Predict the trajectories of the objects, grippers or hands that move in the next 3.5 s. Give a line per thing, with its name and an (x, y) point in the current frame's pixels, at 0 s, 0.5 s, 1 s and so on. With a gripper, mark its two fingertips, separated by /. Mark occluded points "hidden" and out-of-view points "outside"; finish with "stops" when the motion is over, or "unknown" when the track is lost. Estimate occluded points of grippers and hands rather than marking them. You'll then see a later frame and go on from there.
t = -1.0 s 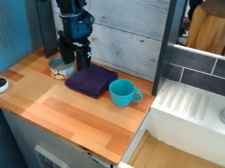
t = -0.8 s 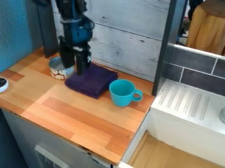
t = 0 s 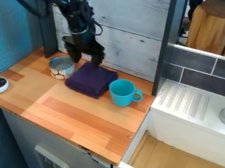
folded purple cloth: (91, 80) (91, 80) (91, 80) (77, 96) (57, 108) (51, 111) stops
black robot gripper: (76, 62)/(95, 67) (85, 74)/(104, 81) (87, 77)/(105, 85) (73, 93)/(92, 99) (54, 105)/(74, 111) (46, 91)/(65, 98) (45, 64)/(63, 71) (44, 43)/(62, 49)

